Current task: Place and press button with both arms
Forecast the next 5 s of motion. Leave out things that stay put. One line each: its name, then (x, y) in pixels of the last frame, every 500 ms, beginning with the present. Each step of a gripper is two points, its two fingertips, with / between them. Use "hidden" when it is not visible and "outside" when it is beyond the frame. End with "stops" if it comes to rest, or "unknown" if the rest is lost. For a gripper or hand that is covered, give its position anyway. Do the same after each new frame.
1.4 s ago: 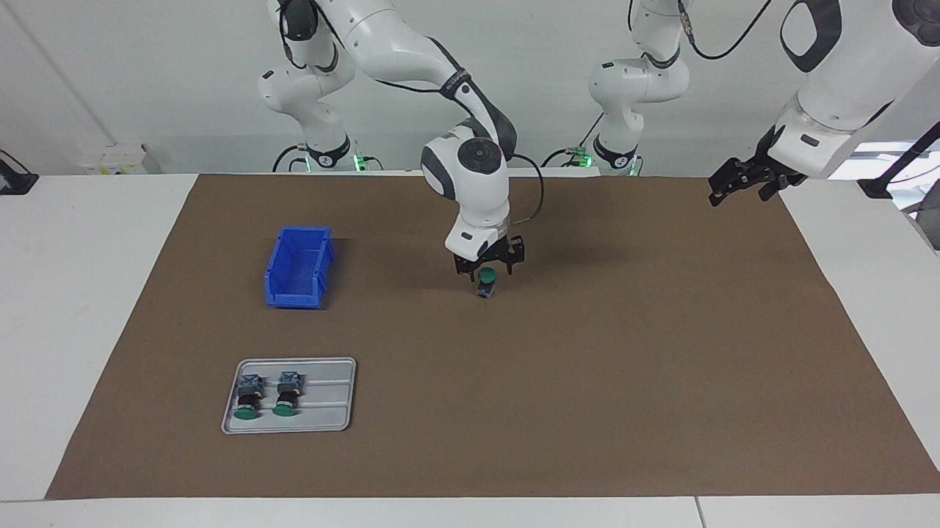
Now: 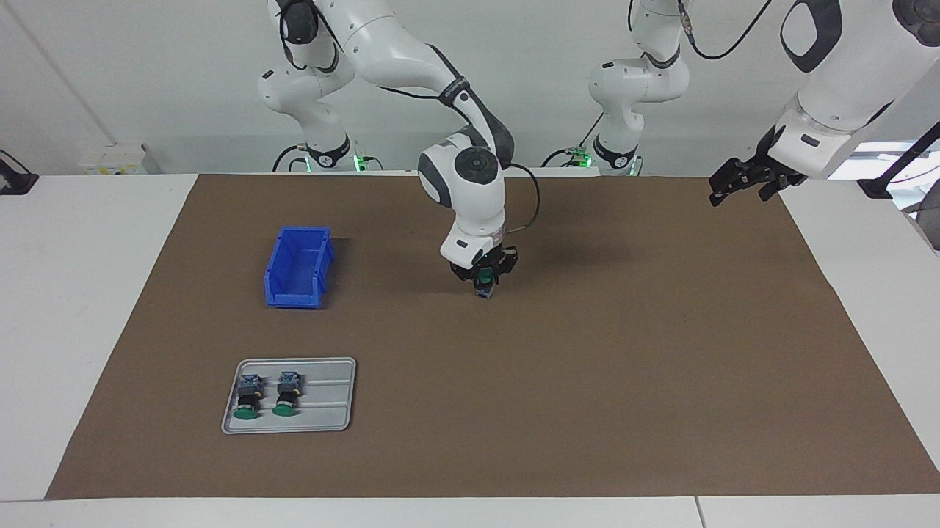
green push button: (485, 283) (484, 283) (458, 278) (389, 263) (324, 253) (289, 251) (281, 258) (289, 269) (304, 260) stops
robot's right gripper: (474, 286)/(495, 283) (476, 286)/(493, 283) (457, 285)/(475, 282) (385, 263)/(405, 264) (306, 248)/(325, 255) (257, 237)/(274, 248) (269, 253)/(283, 264) (277, 262)/(290, 272) (293, 255)/(306, 265) stops

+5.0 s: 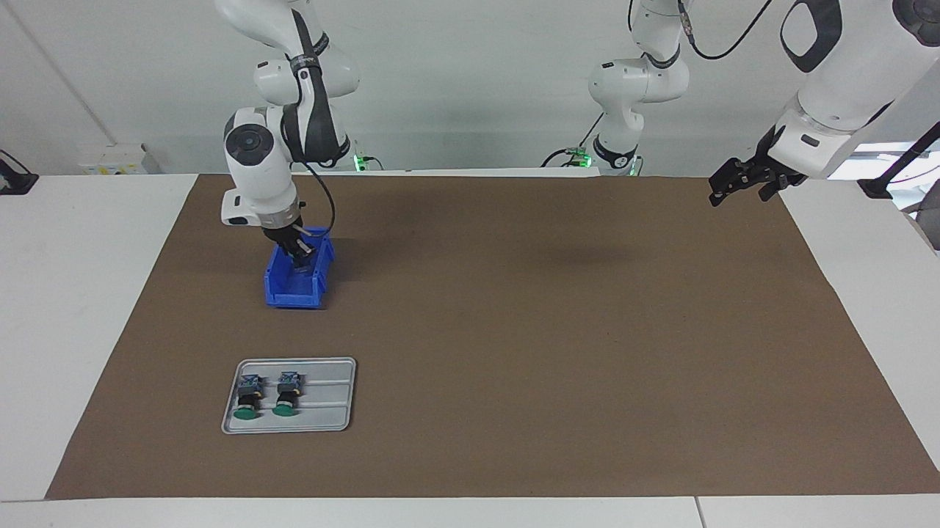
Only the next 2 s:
robot's right gripper: (289, 254)/(302, 264) (288, 253)/(303, 264) (284, 249)/(306, 266) (257, 238)/(290, 252) (242, 213)/(287, 224)

